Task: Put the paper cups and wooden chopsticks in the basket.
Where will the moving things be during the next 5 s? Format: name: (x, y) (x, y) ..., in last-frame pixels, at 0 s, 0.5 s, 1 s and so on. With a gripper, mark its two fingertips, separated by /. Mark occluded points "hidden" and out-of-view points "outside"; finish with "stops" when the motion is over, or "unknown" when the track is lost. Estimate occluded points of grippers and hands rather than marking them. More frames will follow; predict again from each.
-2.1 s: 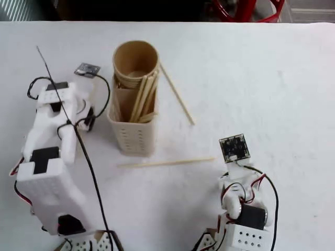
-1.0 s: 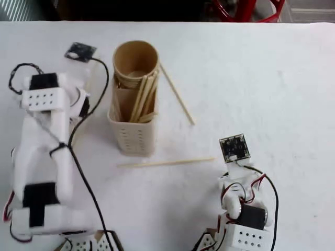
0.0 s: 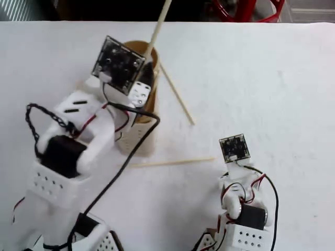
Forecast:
wooden chopstick: (150, 51) (131, 105) (120, 112) stops
wooden chopstick: (79, 120) (79, 120) (79, 120) (79, 120) (79, 120) (80, 119) (83, 117) (78, 98) (59, 73) (97, 58) (140, 58)
left gripper: (143, 59)/(150, 61) (145, 66)/(159, 71) (95, 71)/(110, 72) (42, 100)/(57, 99) (65, 116)/(77, 117) (77, 115)/(87, 119) (82, 115)/(87, 117) (76, 100)/(81, 102) (56, 86)/(62, 87) (92, 70)/(98, 72) (133, 56)/(140, 59)

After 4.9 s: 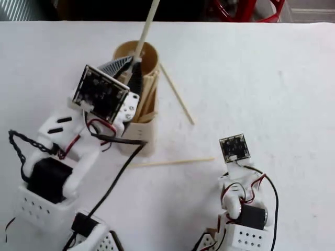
wooden chopstick: (140, 48) (141, 98) (142, 119) stops
wooden chopstick: hidden hidden hidden (71, 122) (71, 122) (72, 120) (74, 116) (76, 107) (71, 76) (99, 54) (118, 50)
wooden chopstick: hidden hidden hidden (75, 122) (75, 122) (77, 121) (79, 121) (83, 121) (84, 121) (84, 121) hidden
left gripper: (133, 56)/(139, 59) (136, 56)/(144, 59) (107, 72)/(116, 75) (57, 98)/(67, 100) (63, 112)/(73, 114) (69, 114)/(78, 116) (71, 112)/(79, 114) (73, 105)/(79, 107) (67, 82)/(73, 83) (95, 57)/(102, 59) (114, 52)/(120, 55)

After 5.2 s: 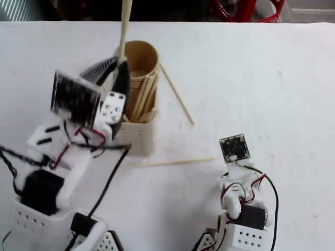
wooden chopstick: (122, 52) (127, 66) (131, 79) (136, 92) (141, 106) stops
wooden chopstick: (63, 121) (63, 121) (63, 121) (63, 121) (63, 121) (63, 121) (63, 121) (63, 121) (64, 119) (64, 116) (49, 87)
left gripper: (118, 56)/(125, 59) (118, 61)/(127, 64) (118, 66)/(129, 69) (119, 71)/(131, 73) (48, 76)/(59, 76) (24, 103)/(37, 103) (46, 118)/(59, 121) (55, 118)/(66, 122) (59, 116)/(67, 119) (62, 114)/(67, 117) (45, 90)/(50, 92)

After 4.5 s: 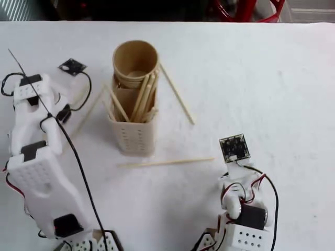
wooden chopstick: (64, 116) (49, 87) (82, 58) (140, 53) (161, 53) (142, 77) (118, 107) stops
left gripper: (62, 114)/(67, 117) (45, 90)/(50, 92) (75, 70)/(81, 72) (134, 59)/(140, 62) (154, 58)/(160, 61) (144, 70)/(152, 74) (96, 73)/(110, 77) (26, 70)/(44, 69) (50, 111)/(64, 113) (72, 117)/(84, 122) (78, 116)/(89, 121)

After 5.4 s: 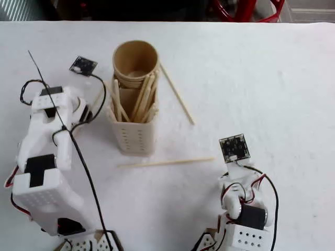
wooden chopstick: (84, 121) (84, 117) (80, 107) (67, 86) (75, 71) (128, 47) (160, 52) (152, 71) (145, 91) (142, 98) (142, 98)
left gripper: (77, 115)/(88, 120) (81, 113)/(88, 116) (78, 107)/(83, 109) (63, 96)/(69, 98) (70, 88)/(76, 90) (124, 51)/(131, 54) (154, 52)/(161, 56) (117, 71)/(126, 74) (79, 91)/(91, 93) (70, 119)/(84, 121) (81, 154)/(94, 155)

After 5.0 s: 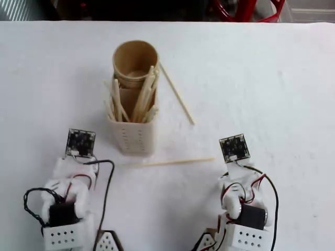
wooden chopstick: (120, 109) (120, 109) (120, 109) (120, 109) (120, 109) (124, 105) (129, 100) stops
wooden chopstick: (145, 118) (145, 118) (145, 118) (145, 118) (145, 118) (149, 113) (154, 108) stops
wooden chopstick: (141, 106) (141, 106) (141, 106) (141, 106) (141, 106) (145, 101) (149, 96) stops
wooden chopstick: (118, 107) (118, 107) (118, 107) (118, 107) (118, 107) (122, 103) (128, 99) (130, 99) stops
wooden chopstick: (142, 98) (142, 98) (142, 98) (142, 98) (142, 98) (145, 95) (148, 90) stops
wooden chopstick: (166, 163) (166, 163) (166, 163) (166, 163) (166, 163) (171, 160) (176, 157) (204, 155) (231, 152) (237, 142) (218, 130)
beige plastic basket: (134, 111) (134, 111) (134, 111) (134, 111) (134, 111) (137, 108) (141, 104) stops
stack of brown paper cups: (136, 64) (136, 64) (136, 64) (136, 64) (136, 64) (137, 61) (138, 57) stops
left gripper: (81, 154)/(94, 155) (82, 168)/(95, 170) stops
right gripper: (230, 170)/(236, 169) (224, 160)/(231, 156) (209, 151)/(220, 140) (190, 165)/(193, 151) (187, 168)/(188, 155) (190, 166)/(191, 156) (194, 162)/(195, 158) (216, 161)/(219, 157) (239, 160)/(242, 157) (239, 153)/(244, 151) (221, 147)/(226, 145)

